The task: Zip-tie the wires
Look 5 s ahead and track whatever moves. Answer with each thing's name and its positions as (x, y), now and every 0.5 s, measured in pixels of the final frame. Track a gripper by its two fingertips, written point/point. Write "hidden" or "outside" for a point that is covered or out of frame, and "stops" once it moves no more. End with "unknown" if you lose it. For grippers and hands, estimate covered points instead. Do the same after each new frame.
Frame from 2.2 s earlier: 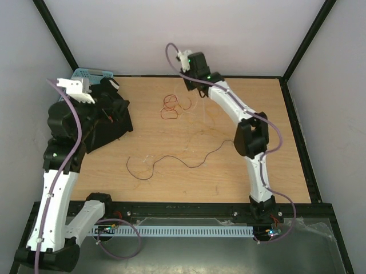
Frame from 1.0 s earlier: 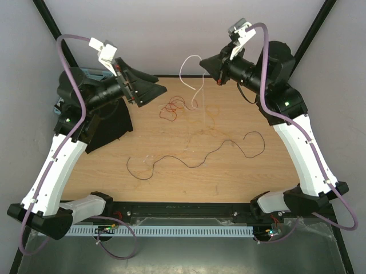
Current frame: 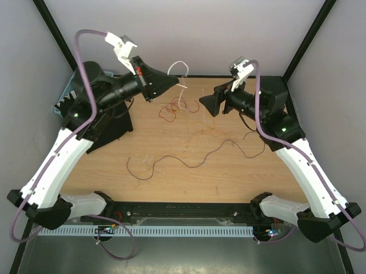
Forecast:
white wire: (181, 87) (170, 88) (161, 89) (160, 90) (160, 90) (160, 88) (159, 81) (172, 85) (202, 119) (202, 135) (194, 147)
robot's left gripper: (178, 78)/(178, 78) (158, 78)/(159, 78) (153, 81)/(154, 81) (154, 83)/(154, 83) (152, 85)/(152, 85) (150, 86)/(150, 87) (139, 89)/(139, 89) (140, 96)/(141, 96) (159, 123)/(159, 123) (147, 148)/(147, 148) (138, 158)/(139, 157)
robot's right gripper: (200, 98)/(214, 88) (193, 114)/(209, 109) (180, 110)/(196, 112) (178, 115)/(192, 119) (178, 112)/(185, 114) (177, 97)/(188, 99) (190, 70)/(190, 70) (225, 51)/(225, 51) (269, 93)/(269, 93) (251, 135)/(251, 135) (244, 147)/(244, 147)

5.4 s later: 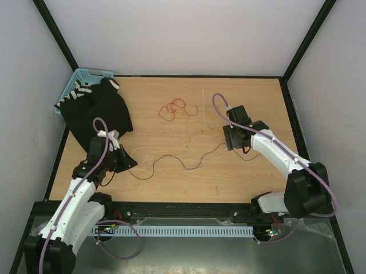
white wire: (186, 156) (193, 155) (196, 154) stops
red wire: (176, 109) (176, 109) (176, 109) (176, 109) (177, 105) (196, 57) (201, 79) (218, 73) (220, 84) (220, 94) (222, 97)
robot's left gripper: (136, 163)/(136, 163) (133, 167)/(136, 166) (123, 157)/(136, 151) (124, 138)/(138, 135) (124, 128)/(140, 126) (128, 98)/(143, 98) (142, 102)/(155, 104) (155, 126)/(167, 130) (176, 135)/(186, 144) (187, 122)/(198, 135) (198, 129)/(206, 144)
robot's right gripper: (232, 147)/(244, 144) (219, 136)/(235, 133) (191, 110)/(206, 107) (181, 103)/(189, 102) (184, 98)/(184, 98) (199, 33)/(199, 33) (213, 30)/(213, 30) (237, 38)/(237, 38) (238, 55)/(238, 55) (240, 59)/(240, 59) (240, 60)/(240, 60)

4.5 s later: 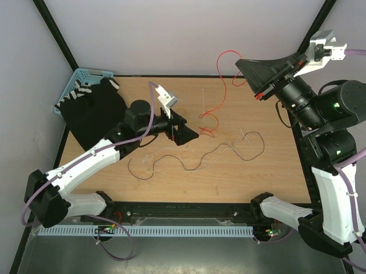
red wire: (220, 95) (222, 97) (223, 99) (223, 101) (210, 103) (198, 115) (197, 143) (203, 153) stops
robot's left gripper: (187, 122)/(198, 135) (198, 129)/(206, 144) (205, 133)/(209, 141) (202, 141)/(202, 141) (178, 138)/(178, 139) (132, 137)/(132, 137) (133, 157)/(133, 157) (135, 163)/(135, 163) (133, 167)/(134, 167) (129, 167)/(135, 163) (121, 144)/(135, 137)
robot's right gripper: (239, 59)/(239, 59) (240, 60)/(240, 60) (242, 60)/(242, 60) (249, 58)/(249, 58) (256, 58)/(256, 58) (277, 93)/(277, 93) (271, 127)/(271, 127) (263, 139)/(263, 139) (256, 147)/(258, 147) (252, 135)/(263, 137) (234, 119)/(248, 119)

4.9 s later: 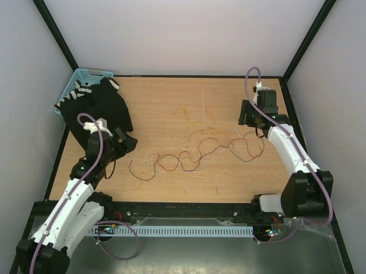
yellow wire: (198, 116) (198, 116) (198, 116) (198, 116) (197, 116) (196, 114) (197, 111) (203, 112) (206, 114) (204, 114) (202, 114)
robot's left gripper: (122, 147)/(136, 140) (120, 137)/(136, 134) (121, 137)/(138, 135) (122, 138)/(139, 136) (122, 138)/(139, 136) (122, 136)/(140, 135) (144, 111)/(157, 116) (186, 108)/(197, 119) (202, 106)/(212, 116) (211, 106)/(215, 110) (213, 107)/(213, 107)
robot's right gripper: (239, 120)/(253, 121) (213, 111)/(224, 111) (206, 112)/(213, 111) (207, 113)/(213, 112) (209, 113)/(212, 113) (213, 107)/(213, 107) (209, 86)/(209, 86) (204, 97)/(204, 97) (208, 95)/(208, 95) (208, 97)/(208, 97) (208, 96)/(211, 97)

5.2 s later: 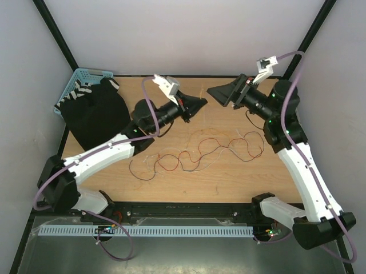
yellow wire: (201, 114) (186, 104) (181, 102) (182, 101) (181, 100) (181, 101) (182, 102) (184, 102) (182, 102) (182, 102) (183, 108)
robot's left gripper: (205, 99)/(205, 99) (184, 74)/(184, 74) (181, 68)/(181, 69) (180, 65)/(180, 65) (180, 63)/(180, 64) (180, 64)/(181, 64) (182, 66)/(183, 67) (181, 65)/(182, 66) (181, 65)/(181, 66) (177, 64)/(178, 65) (144, 76)/(144, 76)
robot's right gripper: (209, 89)/(219, 89) (212, 108)/(226, 109) (192, 133)/(204, 134) (185, 131)/(195, 134) (181, 137)/(189, 139) (180, 134)/(188, 136) (182, 134)/(187, 135) (182, 136)/(185, 136) (183, 139)/(187, 140) (187, 142)/(187, 142) (223, 119)/(223, 119)

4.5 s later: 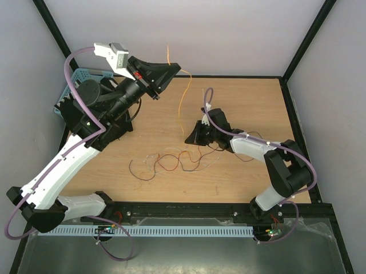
yellow wire: (182, 101) (183, 108) (188, 125) (196, 143) (198, 153) (199, 158) (199, 161) (195, 164) stops
robot's left gripper: (179, 64)/(179, 65) (146, 72)/(147, 72) (137, 130)/(137, 130) (139, 151)/(139, 151) (137, 158)/(137, 158) (136, 164)/(136, 164) (137, 168)/(137, 168) (136, 168)/(138, 168) (129, 161)/(143, 159) (123, 140)/(142, 140) (127, 139)/(145, 142)
robot's right gripper: (186, 142)/(186, 142) (217, 122)/(217, 122) (273, 108)/(273, 108) (280, 120)/(280, 120) (278, 133)/(278, 133) (272, 142)/(272, 142) (270, 143)/(270, 143) (265, 142)/(271, 145) (262, 131)/(273, 136) (229, 119)/(241, 122) (203, 88)/(213, 89)

